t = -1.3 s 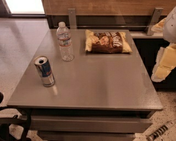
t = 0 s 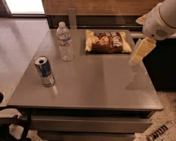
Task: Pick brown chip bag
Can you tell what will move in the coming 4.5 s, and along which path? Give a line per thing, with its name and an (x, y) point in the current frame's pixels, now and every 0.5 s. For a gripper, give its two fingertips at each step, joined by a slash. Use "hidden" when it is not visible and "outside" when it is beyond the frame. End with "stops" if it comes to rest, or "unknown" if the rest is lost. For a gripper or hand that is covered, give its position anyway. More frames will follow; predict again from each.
brown chip bag: (108, 42) (108, 42) (108, 42) (108, 42) (108, 42) (107, 42) (107, 42) (106, 42) (106, 41) (106, 38)
robot gripper: (131, 64)/(136, 21) (120, 58)/(128, 18) (109, 52)/(119, 14) (101, 49)/(112, 14) (100, 52)/(110, 20) (98, 53)/(106, 27) (96, 54)/(101, 35) (97, 50)/(100, 38) (98, 48)/(100, 38) (99, 44)/(101, 35)

